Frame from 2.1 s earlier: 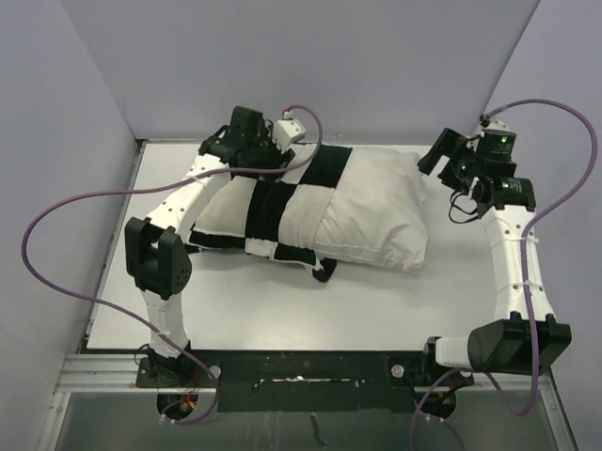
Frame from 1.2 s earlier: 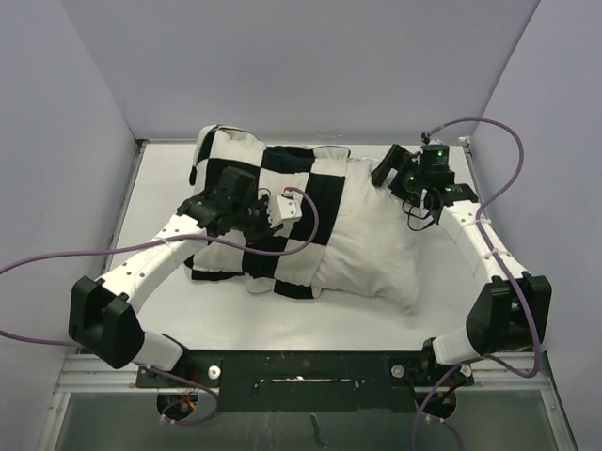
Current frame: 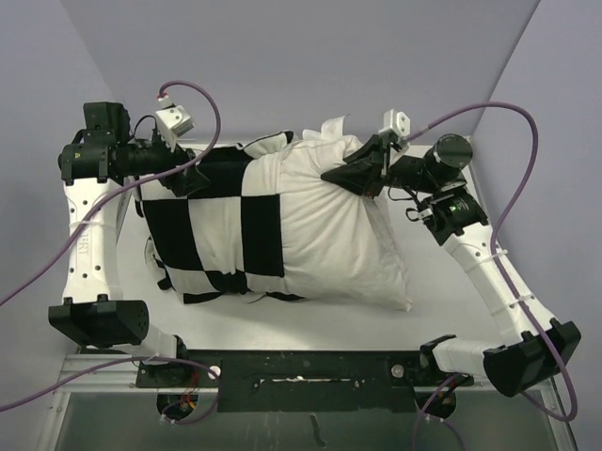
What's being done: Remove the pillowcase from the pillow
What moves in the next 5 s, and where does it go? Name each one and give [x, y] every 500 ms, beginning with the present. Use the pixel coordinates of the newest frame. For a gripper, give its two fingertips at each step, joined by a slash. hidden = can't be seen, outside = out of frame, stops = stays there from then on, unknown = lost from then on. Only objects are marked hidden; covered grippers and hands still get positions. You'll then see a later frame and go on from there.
white pillow: [278, 222] [280, 241] [283, 261] [279, 262] [269, 241] [277, 231] [286, 218] [295, 204] [298, 198] [301, 196] [306, 191]
black and white checkered pillowcase: [215, 222] [218, 234] [221, 245] [215, 250] [208, 248] [224, 241] [238, 231] [253, 222] [257, 215] [257, 208] [261, 197]
robot's left gripper: [195, 162]/[210, 181] [220, 157]/[233, 177] [241, 181]/[249, 200] [234, 199]/[235, 201] [214, 184]/[215, 185] [206, 179]/[207, 180] [235, 184]/[236, 185] [231, 183]/[242, 207] [237, 270]/[237, 307] [231, 250]/[229, 275] [214, 235]/[214, 237]
robot's right gripper: [321, 174]/[322, 172] [329, 233]/[329, 230] [326, 248]/[326, 245] [328, 230]/[328, 227] [354, 198]/[356, 196] [404, 182]/[406, 182] [418, 173]/[452, 179] [373, 176]/[403, 177] [374, 195]/[405, 193] [375, 199]/[406, 198] [398, 204]/[399, 204]

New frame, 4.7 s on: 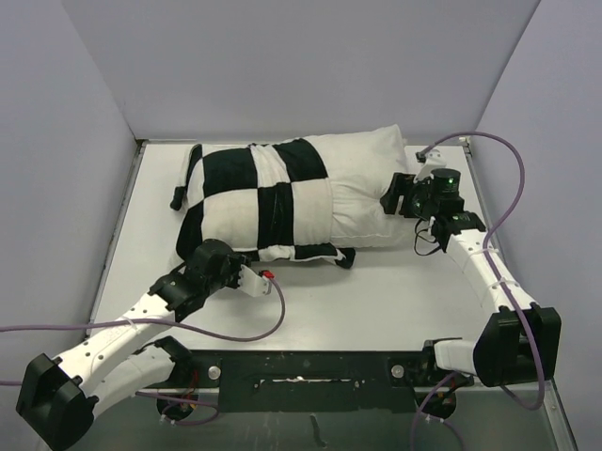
white pillow: [303, 195] [308, 189] [310, 188] [311, 189] [316, 192] [319, 203] [321, 207] [314, 202] [309, 198] stops
black and white checkered pillowcase: [258, 205] [262, 192] [263, 189] [264, 192] [267, 200] [267, 207] [266, 210] [254, 212] [241, 215] [236, 218] [233, 222]
robot's left gripper: [230, 250]/[230, 256] [197, 222]/[197, 223] [170, 218]/[170, 219] [138, 191]/[158, 222] [240, 151]/[256, 183] [258, 216]/[260, 238] [258, 228]/[259, 248] [213, 176]/[228, 205] [174, 160]/[194, 177] [155, 126]/[179, 146] [178, 164]/[197, 174]
robot's right gripper: [383, 200]/[406, 200] [402, 205]/[403, 206] [411, 207]/[412, 208] [417, 201]/[418, 202] [408, 200]/[424, 205] [427, 138]/[458, 151] [388, 148]/[420, 158] [363, 136]/[364, 136] [350, 121]/[351, 120] [350, 131]/[351, 129] [349, 142]/[349, 139]

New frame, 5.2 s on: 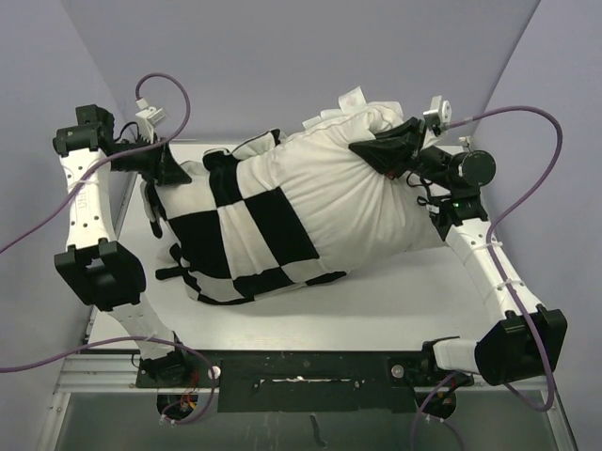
white pillow: [309, 201] [318, 211] [321, 223] [323, 226] [345, 220] [350, 215] [348, 213] [342, 212] [334, 212] [314, 221] [314, 220]
black and white checkered pillowcase: [232, 224] [244, 231] [255, 231] [255, 231] [282, 219] [299, 198] [298, 193] [291, 193] [282, 194] [252, 204] [253, 204]
robot's left gripper: [185, 175]/[191, 179] [177, 181]/[178, 182] [168, 172]/[169, 173] [161, 177]/[163, 178] [215, 173]/[232, 201] [222, 248]/[228, 281] [239, 205]/[245, 238] [233, 210]/[233, 212] [194, 203]/[195, 205] [175, 225]/[176, 226] [179, 217]/[180, 219]
robot's right gripper: [351, 143]/[352, 141] [379, 144]/[381, 143] [422, 173]/[424, 173] [430, 177]/[432, 177] [450, 185]/[452, 186] [457, 200]/[459, 201] [455, 199]/[457, 200] [453, 196]/[455, 197] [440, 193]/[442, 194] [415, 197]/[447, 209] [382, 263]/[416, 259]

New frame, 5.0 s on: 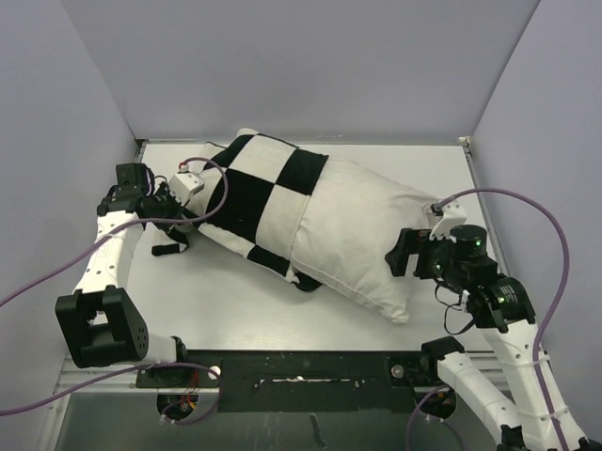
white pillow: [314, 221] [312, 216] [311, 209] [311, 202] [310, 196] [322, 198] [329, 202] [329, 210] [328, 213] [315, 200] [313, 195]
black and white checkered pillowcase: [253, 204] [253, 202] [249, 199] [245, 197] [240, 194] [248, 203] [251, 212] [248, 219] [246, 222] [240, 222] [241, 223]
robot's left gripper: [179, 217]/[180, 218] [177, 215]/[178, 216] [171, 212]/[172, 213] [162, 214]/[164, 216] [141, 217]/[147, 222] [188, 173]/[208, 197] [247, 195]/[256, 209] [248, 230]/[249, 234] [245, 223]/[251, 242] [169, 171]/[189, 191] [167, 171]/[184, 193]
robot's right gripper: [386, 256]/[420, 253] [350, 282]/[380, 274] [383, 237]/[385, 237] [407, 224]/[409, 225] [410, 224]/[412, 225] [431, 187]/[453, 199] [419, 151]/[453, 162] [405, 135]/[436, 146] [364, 157]/[386, 163] [348, 125]/[350, 125] [353, 118]/[355, 117]

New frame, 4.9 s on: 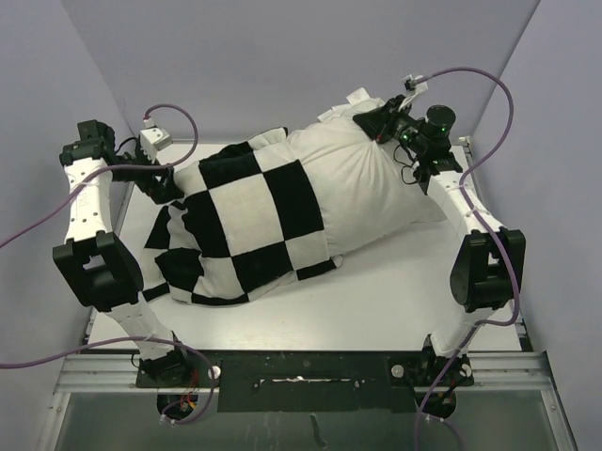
white pillow: [313, 195] [312, 195] [309, 196] [311, 202] [323, 218] [359, 211] [337, 193] [332, 188] [332, 186] [333, 183] [330, 195]
black and white checkered pillowcase: [241, 223] [239, 223] [237, 227] [236, 234] [247, 236] [281, 206] [264, 207] [259, 213] [258, 219] [257, 224] [246, 231]
robot's left gripper: [168, 174]/[185, 194] [165, 160]/[180, 186] [181, 194]/[186, 216] [178, 219]/[179, 221] [173, 214]/[174, 216] [145, 212]/[154, 226] [163, 169]/[181, 192] [183, 174]/[193, 200] [200, 197]/[205, 224] [210, 216]/[211, 237] [203, 225]/[203, 226]
robot's right gripper: [354, 117]/[355, 116] [346, 121]/[348, 119] [338, 122]/[339, 120] [355, 128]/[357, 126] [386, 160]/[389, 160] [457, 169]/[460, 171] [401, 129]/[403, 128] [392, 103]/[394, 101] [382, 113]/[383, 110] stops

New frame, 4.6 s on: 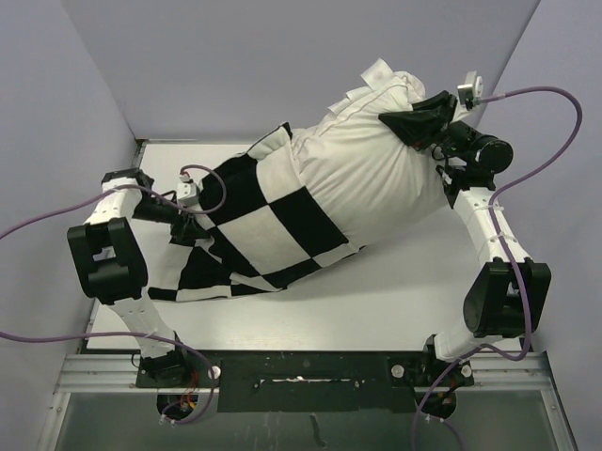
white pillow: [333, 183] [329, 198] [328, 212] [339, 227] [354, 231] [373, 224] [373, 224] [361, 222] [342, 219] [330, 218] [327, 218]
black and white checkered pillowcase: [257, 225] [244, 232] [232, 240] [229, 249] [233, 248] [262, 228] [262, 228] [252, 226] [236, 223] [226, 223] [225, 224]
robot's left gripper: [210, 223]/[211, 235] [197, 222]/[197, 223] [160, 221]/[161, 222] [152, 231]/[153, 232] [134, 217]/[150, 232] [209, 239]/[212, 272] [237, 250]/[243, 278] [237, 253]/[238, 255] [176, 242]/[177, 244] [176, 248]/[177, 249] [190, 243]/[190, 245]
robot's right gripper: [379, 115]/[380, 112] [385, 111]/[386, 109] [391, 145]/[393, 144] [431, 166]/[433, 166] [445, 168]/[448, 169] [466, 187]/[469, 188] [459, 186]/[462, 187] [457, 185]/[460, 186] [440, 180]/[443, 181] [405, 167]/[439, 170] [364, 213]/[401, 204]

